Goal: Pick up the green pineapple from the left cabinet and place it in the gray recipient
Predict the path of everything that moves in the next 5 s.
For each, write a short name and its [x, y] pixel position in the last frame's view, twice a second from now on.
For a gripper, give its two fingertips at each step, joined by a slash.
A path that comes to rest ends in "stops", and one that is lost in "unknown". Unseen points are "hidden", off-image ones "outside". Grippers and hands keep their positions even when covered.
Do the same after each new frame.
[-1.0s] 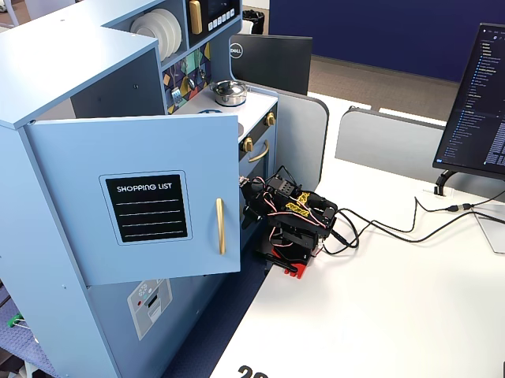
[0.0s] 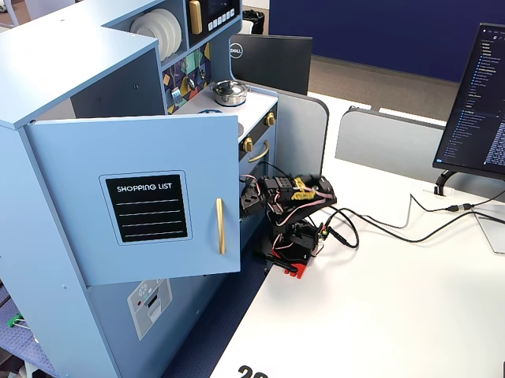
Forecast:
black robot gripper: [212, 223]/[210, 219] [200, 213]/[197, 206] [184, 209]/[183, 196] [170, 210]/[170, 194] [161, 209]/[161, 197] [159, 208]/[159, 199] [186, 169]/[187, 160] [190, 131]/[192, 124] [182, 133]/[188, 123] [196, 163]/[200, 154] [223, 196]/[223, 191]

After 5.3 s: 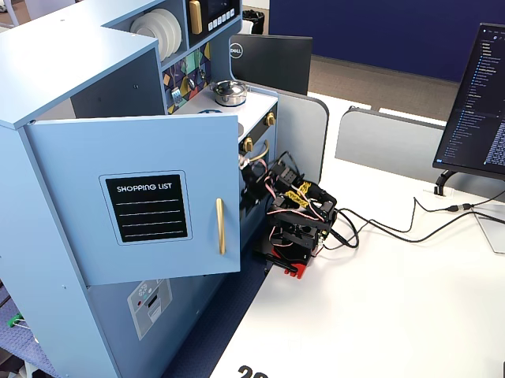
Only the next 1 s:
black robot gripper: [238, 216]/[236, 213] [240, 222]/[238, 219] [243, 228]/[240, 226]

